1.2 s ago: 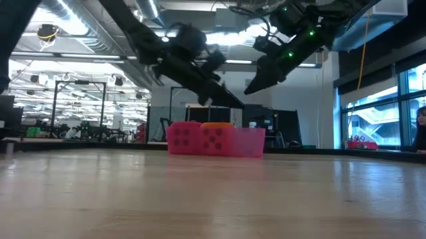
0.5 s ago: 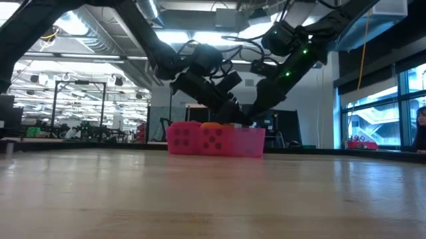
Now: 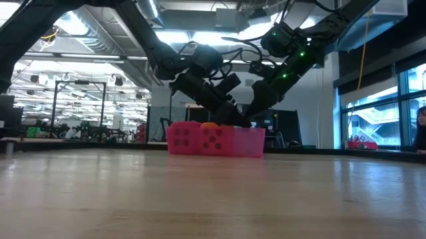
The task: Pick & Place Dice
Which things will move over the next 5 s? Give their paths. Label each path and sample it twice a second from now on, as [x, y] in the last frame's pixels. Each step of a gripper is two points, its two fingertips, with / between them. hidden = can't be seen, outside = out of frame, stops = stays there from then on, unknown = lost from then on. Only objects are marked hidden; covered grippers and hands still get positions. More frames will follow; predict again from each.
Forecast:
robot's left gripper: [249, 124]/[249, 125] [251, 120]/[252, 122] [245, 116]/[246, 118] [210, 82]/[210, 82] [153, 60]/[153, 60] [122, 42]/[122, 42] [117, 45]/[117, 45] [117, 45]/[117, 45] [119, 57]/[119, 57] [119, 63]/[119, 63] [119, 64]/[119, 64]
robot's right gripper: [246, 116]/[250, 114] [248, 118]/[252, 117] [251, 121]/[254, 119] [259, 77]/[260, 81] [283, 41]/[282, 43] [312, 28]/[311, 28] [320, 66]/[319, 66] [321, 72]/[320, 72] stops

